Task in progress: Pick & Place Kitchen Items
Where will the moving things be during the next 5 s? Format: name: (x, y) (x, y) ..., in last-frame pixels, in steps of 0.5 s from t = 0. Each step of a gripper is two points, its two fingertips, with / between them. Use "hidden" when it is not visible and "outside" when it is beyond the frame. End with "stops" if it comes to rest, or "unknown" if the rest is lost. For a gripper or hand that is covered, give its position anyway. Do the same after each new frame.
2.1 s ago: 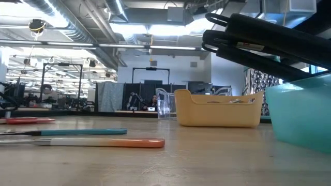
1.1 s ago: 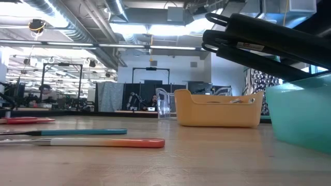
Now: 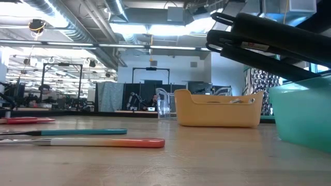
teal plastic bin: (308, 113) (308, 113) (308, 113) (308, 113) (308, 113) (308, 113) (310, 113) (316, 113) stops
black tongs with hanging loop: (285, 37) (285, 37) (285, 38) (285, 38) (285, 38) (285, 38) (287, 40) (296, 30) (303, 24) stops
black utensil with looped handles: (273, 58) (273, 58) (273, 58) (273, 60) (273, 61) (273, 61) (275, 62) (283, 59) (287, 58) stops

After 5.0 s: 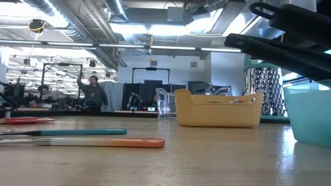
teal-handled knife: (54, 132) (54, 132) (54, 132) (54, 132) (54, 132) (54, 132) (54, 132) (54, 132) (55, 132) (55, 132) (62, 131)
robot's left gripper: outside outside outside (71, 21)/(74, 17) (76, 30)/(76, 30) (75, 67)/(75, 67) (83, 61)/(83, 61) (95, 97)/(94, 97) (56, 84)/(56, 84) outside outside
robot's right gripper: outside (256, 3)/(256, 3) outside outside (158, 25)/(158, 25) (162, 40)/(162, 40) (157, 36)/(157, 36) (159, 40)/(159, 40) (137, 53)/(136, 54) (115, 62)/(112, 66) (118, 66)/(115, 71)

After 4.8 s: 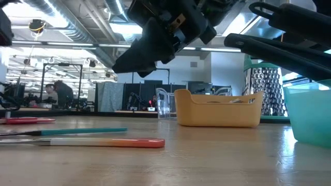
teal-handled knife: (55, 132) (72, 130) (83, 129) (87, 129) (92, 128) (93, 128) (96, 128) (99, 128) (101, 128) (104, 128) (106, 127)
robot's left gripper: outside (3, 142)/(3, 142) (41, 142)/(41, 142) (46, 140)/(46, 140) (85, 92)/(85, 92) (84, 92)/(84, 92) (59, 105)/(59, 105) (46, 133)/(46, 133) (45, 139)/(45, 139) (54, 124)/(54, 124) (77, 85)/(76, 84)
robot's right gripper: (116, 63)/(113, 68) (131, 86)/(127, 89) (149, 109)/(143, 109) (147, 132)/(142, 129) (149, 139)/(148, 139) (148, 137)/(147, 137) (149, 132)/(145, 130) (149, 132)/(145, 131) (167, 142)/(164, 140) (168, 143)/(167, 142) (169, 142)/(168, 142)

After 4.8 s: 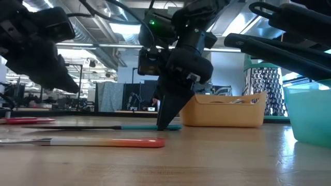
teal-handled knife: (105, 128) (109, 127) (114, 127) (120, 125) (120, 125) (119, 125) (119, 125) (119, 124) (122, 124) (125, 118) (127, 114)
robot's left gripper: (76, 91)/(76, 91) (84, 103)/(77, 103) (93, 132)/(89, 140) (92, 142)/(92, 142) (93, 139)/(93, 139) (101, 132)/(100, 132) (114, 121)/(114, 122) (118, 115)/(117, 116) (126, 120)/(124, 122) (126, 120)/(125, 123) (124, 127)/(124, 127)
robot's right gripper: (169, 142)/(168, 143) (171, 141)/(170, 143) (176, 139)/(175, 142) (174, 137)/(172, 140) (168, 142)/(163, 140) (168, 142)/(168, 142) (166, 138)/(165, 138) (163, 131)/(163, 131) (165, 129)/(164, 129) (167, 119)/(167, 119) (167, 117)/(166, 117)

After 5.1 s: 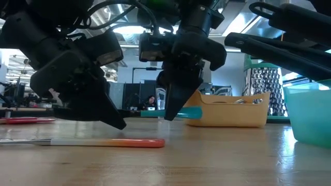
teal-handled knife: (126, 114) (134, 95) (136, 86) (131, 89) (130, 90) (129, 90) (139, 76) (149, 63) (162, 56) (183, 76) (194, 89)
black utensil with looped handles: (287, 58) (287, 56) (288, 52) (290, 49) stops
robot's left gripper: (124, 126)/(124, 126) (131, 117)/(131, 117) (137, 94)/(137, 94) (130, 102)/(130, 102) (129, 103)/(129, 103) (128, 103)/(128, 103) (132, 41)/(128, 32) (118, 7)/outside outside outside outside
robot's right gripper: (166, 117)/(166, 117) (170, 114)/(165, 115) (171, 115)/(170, 115) (171, 110)/(171, 110) (168, 106)/(165, 108) (166, 107)/(166, 107) (165, 104)/(165, 104) (176, 76)/(176, 76) (176, 62)/(176, 62) (190, 81)/(191, 82) (199, 95)/(200, 95)

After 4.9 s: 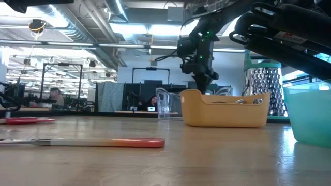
teal-handled knife: (193, 89) (197, 89) (200, 96) (201, 110) (201, 115) stops
robot's left gripper: outside outside outside outside outside outside outside (42, 39)/(10, 13) (5, 116)/outside (18, 131)/outside (1, 142)/outside
robot's right gripper: (199, 95)/(200, 95) (204, 95)/(204, 95) (206, 99)/(206, 99) (211, 114)/(212, 114) (212, 117)/(213, 117) (197, 94)/(200, 93) (176, 56)/(176, 61) (152, 11)/(148, 21) (119, 52)/(121, 59) (95, 112)/(102, 112) (96, 131)/(107, 121)

